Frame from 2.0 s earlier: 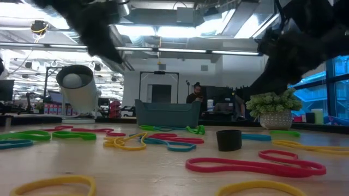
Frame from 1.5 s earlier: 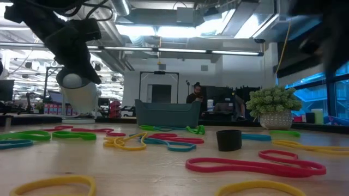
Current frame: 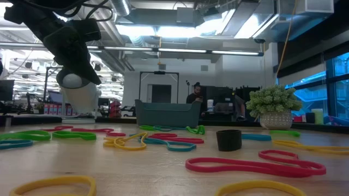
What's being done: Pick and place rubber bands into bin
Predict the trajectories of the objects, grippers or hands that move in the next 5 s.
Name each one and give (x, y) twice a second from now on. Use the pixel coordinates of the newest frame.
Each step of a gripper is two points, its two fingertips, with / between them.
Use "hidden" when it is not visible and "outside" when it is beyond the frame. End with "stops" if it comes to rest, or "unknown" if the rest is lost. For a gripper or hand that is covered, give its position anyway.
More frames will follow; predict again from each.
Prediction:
green rubber band: hidden hidden (250, 79) (181, 70) (160, 103) hidden hidden hidden hidden hidden hidden
robot's left gripper: (99, 84)/(99, 84) (100, 84)/(100, 84) (101, 84)/(101, 84) (101, 84)/(101, 84) (102, 84)/(102, 83) (101, 84)/(101, 84) (101, 84)/(101, 84) (102, 84)/(102, 83) (102, 84)/(102, 83) (101, 84)/(101, 84) (102, 72)/(102, 72)
robot's right gripper: outside outside (242, 78)/(242, 78) (177, 67)/(177, 67) (158, 99)/(158, 99) (154, 105)/(155, 105) (156, 107)/(159, 107) (162, 102)/(165, 102) (164, 104)/(167, 104) (190, 82)/(190, 83) (244, 60)/(244, 60)

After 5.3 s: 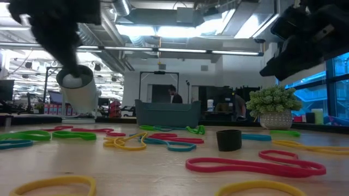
wide black band: hidden hidden hidden hidden hidden hidden (141, 77) (162, 88) hidden hidden hidden
robot's left gripper: (76, 78)/(76, 78) outside outside outside outside outside (119, 87)/(119, 87) (167, 86)/(167, 86) (154, 111)/(154, 111) (150, 108)/(153, 108) (156, 74)/(157, 74)
robot's right gripper: (262, 73)/(262, 73) (269, 71)/(269, 71) (268, 71)/(268, 71) (268, 71)/(268, 71) (266, 70)/(266, 70) (266, 70)/(266, 71) (266, 71)/(266, 71) stops

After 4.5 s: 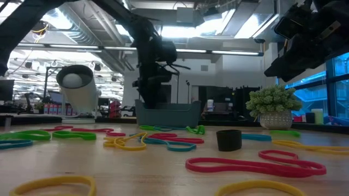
blue rubber band: (253, 137) (253, 137) (253, 137) (253, 137) (253, 137) (253, 137) (250, 132) (229, 118) (192, 104) (170, 95) hidden
robot's left gripper: (150, 108)/(153, 108) (156, 74)/(157, 74) (141, 59)/(141, 59) (103, 80)/(103, 80) (93, 88)/(93, 88) (101, 78)/(101, 78) (101, 79)/(100, 79) (101, 79)/(101, 79) (100, 80)/(100, 80) stops
robot's right gripper: (267, 73)/(267, 73) (267, 73)/(267, 73) (266, 71)/(266, 71) (265, 77)/(265, 77) (246, 94)/(245, 94) (245, 134)/(242, 132) (249, 139)/(249, 138) (215, 91)/(215, 91) (179, 75)/(179, 75) (166, 103)/(167, 103) (169, 110)/(171, 109)

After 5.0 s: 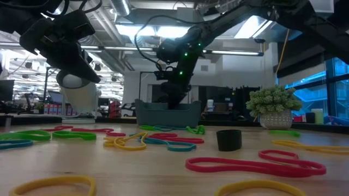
green rubber band: (24, 136) (24, 136) (24, 136) (24, 136) (24, 136) (24, 136) (24, 136) (24, 136) (24, 136) (25, 136) (45, 117)
robot's left gripper: (99, 82)/(99, 82) (99, 82)/(99, 82) (98, 82)/(98, 82) (97, 81)/(96, 81) (87, 84)/(87, 84) (45, 110)/(43, 110) (40, 134)/(34, 136) (40, 129)/(35, 130) (51, 123)/(46, 123) (37, 137)/(32, 138) (41, 112)/(41, 112)
robot's right gripper: (169, 110)/(171, 109) (174, 108)/(177, 107) (182, 93)/(182, 93) (231, 86)/(231, 86) (264, 117)/(264, 117) (261, 115)/(261, 115) (260, 115)/(260, 115) (260, 115)/(260, 115) (259, 113)/(259, 114) stops

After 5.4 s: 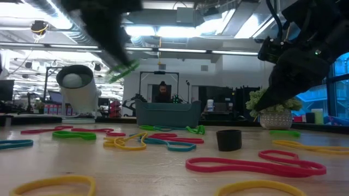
green rubber band: (123, 71) (163, 70) hidden hidden hidden hidden hidden hidden hidden hidden hidden
robot's left gripper: (129, 66)/(129, 66) (164, 71)/(164, 71) (158, 113)/(158, 113) (151, 116)/(152, 117) (151, 81)/(153, 81) (119, 81)/(119, 81) (94, 90)/(94, 90) (96, 92)/(96, 92) stops
robot's right gripper: (255, 110)/(255, 110) (252, 106)/(252, 106) (251, 106)/(251, 106) (251, 105)/(251, 105) (250, 104)/(250, 104) (249, 103)/(249, 103) (275, 113)/(275, 113) (294, 130)/(297, 130) (293, 135)/(296, 135) (286, 129)/(287, 129) (292, 136)/(293, 135)

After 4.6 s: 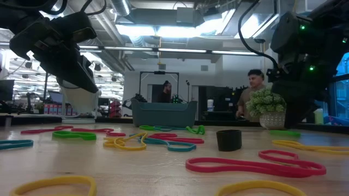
green rubber band: (285, 133) (286, 133) (287, 133) (288, 133) (289, 134) (281, 126) (245, 94) hidden hidden hidden hidden
robot's left gripper: (96, 92)/(96, 92) (96, 92)/(96, 92) (96, 92)/(96, 92) (96, 92)/(96, 92) (96, 92)/(96, 92) (97, 91)/(97, 91) (103, 87)/(103, 87) stops
robot's right gripper: (286, 129)/(287, 129) (291, 136)/(293, 136) (280, 129)/(280, 129) (280, 123)/(281, 123) (291, 134)/(295, 134) (284, 130)/(284, 130) (231, 74)/(231, 74) (181, 80)/(181, 80) (178, 112)/(179, 112) (179, 105)/(183, 104) (183, 96)/(187, 95)

